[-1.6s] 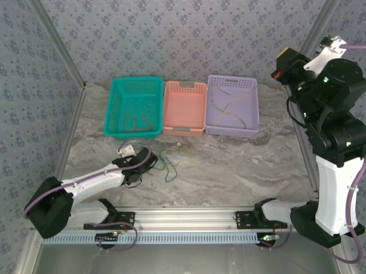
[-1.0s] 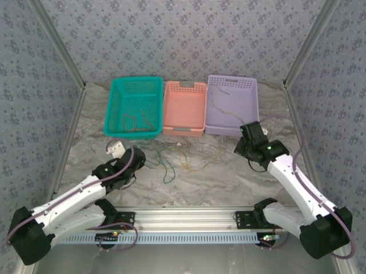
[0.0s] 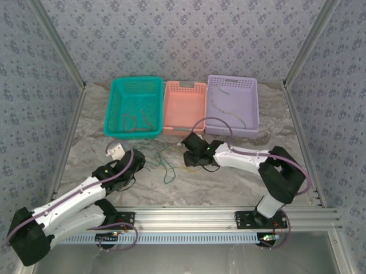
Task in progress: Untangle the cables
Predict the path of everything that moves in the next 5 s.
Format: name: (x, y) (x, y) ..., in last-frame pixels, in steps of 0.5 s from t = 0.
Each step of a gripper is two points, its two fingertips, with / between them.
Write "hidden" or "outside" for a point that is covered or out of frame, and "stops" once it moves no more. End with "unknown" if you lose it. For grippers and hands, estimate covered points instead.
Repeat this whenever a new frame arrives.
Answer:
short green cable: (149, 162) (148, 159) (147, 157) (150, 158) (153, 160) (143, 139) (144, 126) stops
long green cable: (168, 171) (172, 155) (177, 139) (179, 140) (181, 147) (169, 141) (169, 136) (170, 137) (167, 140) (166, 146) (169, 148)
yellow-green striped cable: hidden hidden (216, 117) (223, 117) (230, 116) (218, 132) (216, 136) (218, 131) (220, 125) (218, 129) (217, 130)
yellow cable: (190, 161) (188, 146) (185, 132) (206, 123) (232, 116) (211, 140) (208, 148) (210, 145) (205, 142) (198, 154) (193, 164)
thin yellow-green cable: (184, 155) (191, 144) (199, 132) (214, 125) (231, 120) (219, 149) (219, 169) (219, 165) (215, 148) (205, 152) (200, 159)
robot's left gripper: (133, 160)/(133, 160) (133, 161)/(133, 161) (131, 166)/(131, 166) (130, 167)/(130, 167) (132, 162)/(132, 162) (124, 132)/(124, 132) (121, 109)/(121, 109) (130, 115)/(130, 115) (131, 119)/(131, 119) (132, 123)/(132, 123) (132, 126)/(132, 126)
robot's right gripper: (189, 159)/(198, 158) (191, 157)/(191, 157) (211, 120)/(211, 120) (244, 90)/(244, 90) (248, 89)/(248, 89) (239, 125)/(239, 125) (243, 128)/(243, 128) (252, 88)/(253, 88) (244, 108)/(245, 108) (226, 153)/(227, 153) (211, 150)/(211, 150)

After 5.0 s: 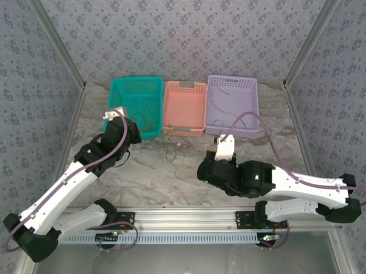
short green cable: (145, 127) (145, 145) (145, 157) (145, 156) (143, 159) (143, 163) stops
long green cable: (169, 148) (171, 158) (176, 164) (178, 165) (174, 165) stops
yellow-green striped cable: (217, 130) (218, 129) (218, 130) (218, 131) (218, 131) (218, 129) (217, 112) (206, 109) (191, 120) (190, 119) (190, 114)
yellow cable: (193, 164) (205, 148) (210, 152) (206, 168) (206, 165) stops
thin yellow-green cable: (200, 159) (205, 154) (214, 156) (220, 162) (218, 161) (215, 159) stops
robot's left gripper: (132, 126)/(132, 126) (128, 154)/(128, 154) (125, 155)/(125, 155) (126, 154)/(126, 154) (120, 159)/(127, 155) (122, 163)/(133, 157) (128, 153)/(138, 148) (167, 117)/(171, 103) (178, 113)/(173, 94) (177, 110)/(171, 96) (169, 87)/(169, 87)
robot's right gripper: (211, 151)/(211, 151) (232, 119)/(232, 119) (241, 146)/(241, 146) (239, 146)/(251, 151) (215, 136)/(224, 139) (217, 131)/(217, 131) (223, 110)/(224, 110) (208, 119)/(208, 119) (197, 126)/(197, 126) (195, 127)/(195, 127) (193, 125)/(193, 125)

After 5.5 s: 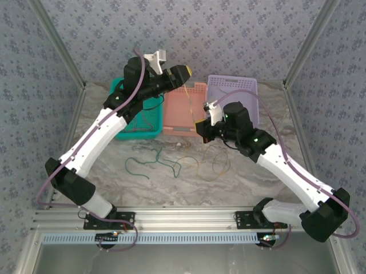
short green cable: (143, 163) (143, 163) (143, 163) (143, 163) (143, 163) (143, 163) (143, 163) (143, 160) (138, 147) (141, 133) (161, 127)
long green cable: (172, 166) (172, 166) (172, 166) (172, 166) (172, 166) (172, 166) (172, 166) (170, 163) (177, 162) (182, 160) (182, 160)
yellow-green striped cable: (191, 108) (222, 109) (237, 108) (240, 110) stops
robot's left gripper: (182, 76)/(190, 71) (148, 90)/(166, 83) (160, 143)/(175, 142) (149, 161)/(160, 159) (126, 169)/(135, 164) (115, 174)/(129, 167) (120, 169)/(134, 164) (124, 164)/(124, 164) (101, 146)/(101, 146) (125, 134)/(125, 134) (152, 134)/(152, 134)
robot's right gripper: (195, 124)/(195, 124) (228, 108)/(229, 108) (237, 98)/(243, 102) (217, 120)/(225, 121) (184, 170)/(194, 168) (164, 166)/(174, 161) (166, 169)/(174, 163) (172, 164)/(173, 164) (180, 161)/(180, 161) (179, 146)/(189, 142) (173, 120)/(184, 116)

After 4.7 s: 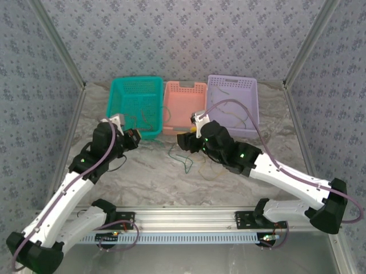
short green cable: (153, 127) (166, 128) (180, 136) (196, 137) (203, 134) (197, 128) (190, 121) (184, 116) (174, 111) stops
long green cable: (182, 160) (182, 160) (182, 160) (182, 160) (182, 160) (182, 160) (182, 160) (182, 160) (182, 160) (181, 159) (175, 153)
robot's left gripper: (138, 133)/(138, 133) (155, 135)/(155, 135) (175, 146)/(175, 146) (203, 147)/(203, 147) (201, 141)/(201, 141) (180, 108)/(180, 108) (184, 116)/(184, 116) (183, 115)/(186, 113) (177, 118)/(188, 114) (150, 161)/(159, 158) (147, 161)/(155, 158)
robot's right gripper: (179, 134)/(191, 130) (180, 112)/(184, 111) (195, 96)/(196, 96) (199, 82)/(199, 82) (195, 77)/(201, 79) (234, 69)/(246, 73) (239, 99)/(251, 103) (238, 107)/(249, 111) (226, 127)/(236, 129) (194, 166)/(204, 168) (188, 166)/(190, 167)

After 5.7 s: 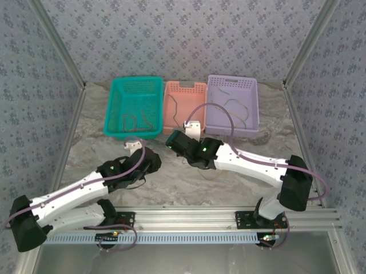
long green cable: (168, 144) (180, 136) (185, 140) (183, 140) (194, 127) (204, 119) (198, 104) (188, 86) (186, 106) (190, 111) (191, 111)
robot's left gripper: (149, 161)/(157, 158) (148, 144)/(162, 139) (161, 135)/(170, 130) (161, 144)/(161, 144) (175, 153)/(175, 153) (175, 153)/(175, 153) (167, 159)/(166, 151) (125, 141)/(137, 134) (126, 139)/(142, 138) (135, 140)/(151, 140) (139, 140)/(155, 141)
robot's right gripper: (188, 141)/(189, 142) (201, 140)/(202, 140) (200, 145)/(201, 145) (199, 141)/(199, 141) (204, 118)/(205, 118) (218, 107)/(218, 107) (214, 82)/(214, 82) (202, 76)/(202, 76) (196, 91)/(197, 91) (199, 95)/(201, 96) (202, 93)/(209, 95)

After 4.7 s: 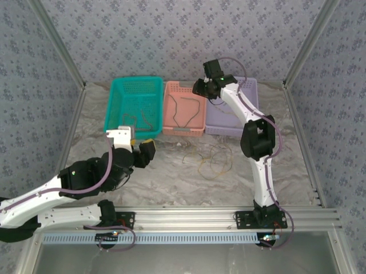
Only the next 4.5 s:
thin yellow-green cable: (213, 159) (213, 159) (213, 159) (213, 159) (213, 159) (212, 159) (209, 159) (203, 158) (197, 158) (194, 158)
robot's left gripper: (135, 140)/(151, 140) (152, 144)/(166, 145) (182, 158)/(194, 157) (187, 154)/(197, 152) (171, 161)/(183, 158) (181, 166)/(188, 160) (180, 163)/(180, 163) (173, 164)/(173, 164) (162, 164)/(162, 164) (160, 166)/(160, 166)
robot's right gripper: (196, 91)/(203, 93) (207, 106)/(214, 107) (217, 160)/(226, 162) (220, 156)/(228, 159) (222, 155)/(229, 158) (221, 153)/(228, 156) (202, 143)/(211, 144) (193, 143)/(200, 143) (193, 145)/(200, 144) (193, 149)/(199, 148)

